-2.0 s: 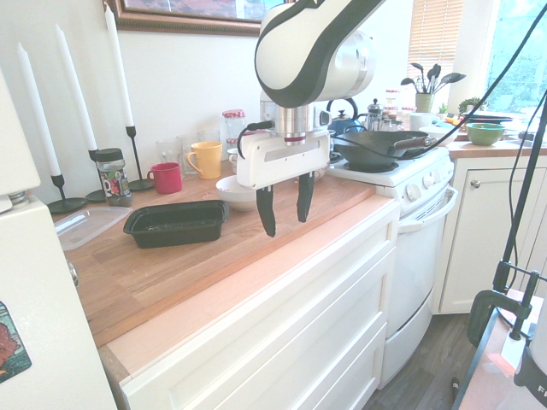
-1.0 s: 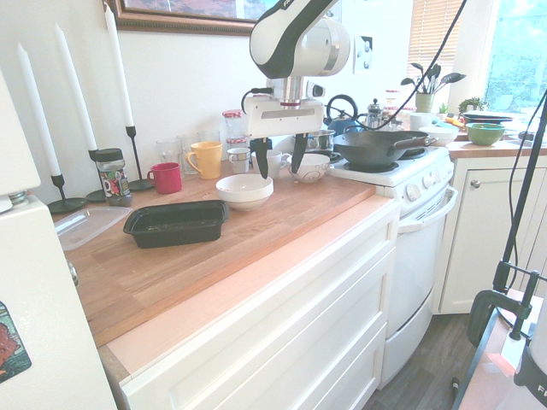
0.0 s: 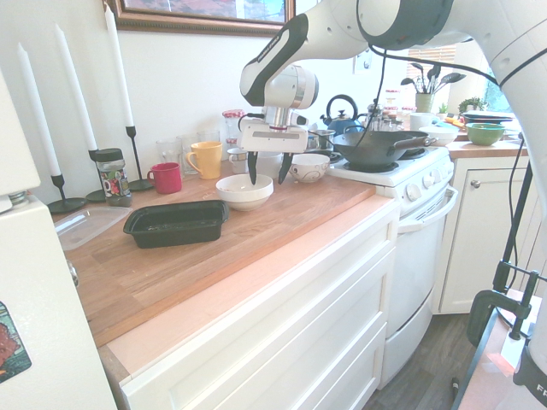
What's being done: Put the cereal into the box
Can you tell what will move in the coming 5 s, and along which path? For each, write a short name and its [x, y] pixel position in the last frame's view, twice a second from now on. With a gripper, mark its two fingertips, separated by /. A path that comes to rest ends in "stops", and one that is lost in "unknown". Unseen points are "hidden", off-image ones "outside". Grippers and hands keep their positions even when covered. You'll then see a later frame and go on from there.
white bowl: [244, 192] [244, 192] [244, 192] [244, 192] [236, 194] [230, 192] [227, 188] [231, 176] [224, 157] [205, 156] [200, 169]
cereal pieces: hidden hidden hidden hidden hidden hidden hidden hidden hidden [195, 166] [195, 179]
gripper: [278, 182]/[253, 182] [275, 192]/[250, 191] [266, 194]/[240, 191] [264, 196]/[242, 193] [257, 197]/[246, 196] [251, 194]/[246, 193] [248, 186]/[246, 186] [253, 175]/[251, 175] [242, 146]/[240, 146] [225, 146]/[222, 146] [225, 160]/[223, 160]

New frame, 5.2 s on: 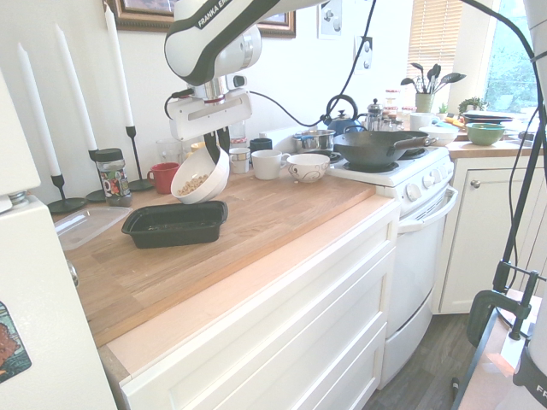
white bowl: [200, 175] [197, 182] [191, 173] [183, 170] [181, 173] [182, 181] [184, 184] [187, 185] [187, 184] [185, 177] [183, 173]
cereal pieces: [195, 185] [194, 191] [190, 184] [183, 181] [181, 186] [183, 196] [183, 205] [182, 215] [181, 221] stops
gripper: [223, 161]/[221, 162] [217, 162]/[215, 163] [206, 149]/[204, 150] [194, 141]/[192, 143] [184, 141]/[183, 143] [186, 147]/[185, 150] [186, 146]/[185, 148] [185, 148]/[184, 151] [181, 149]/[181, 152] [177, 141]/[177, 144] [171, 133]/[171, 135]

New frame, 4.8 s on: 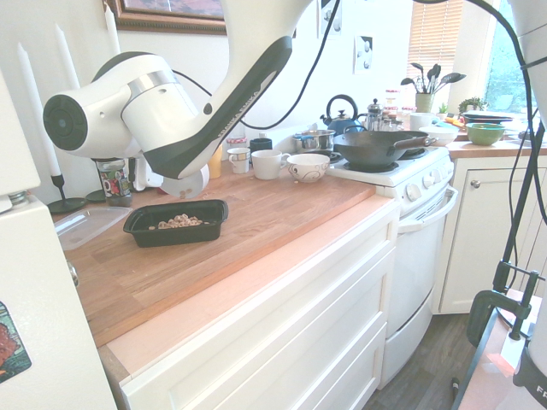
white bowl: [184, 172] [181, 175] [178, 168] [182, 153] [197, 142] [215, 139] [240, 161] [254, 177] [252, 184] stops
gripper: [174, 134]/[174, 136] [168, 136]/[168, 139] [172, 134]/[172, 137] [196, 122]/[195, 124] [221, 127]/[219, 128] [241, 139]/[239, 138] [272, 162]/[270, 161] [271, 181]/[270, 180] [270, 186]/[268, 185] [269, 188]/[267, 188] [269, 192]/[262, 190]

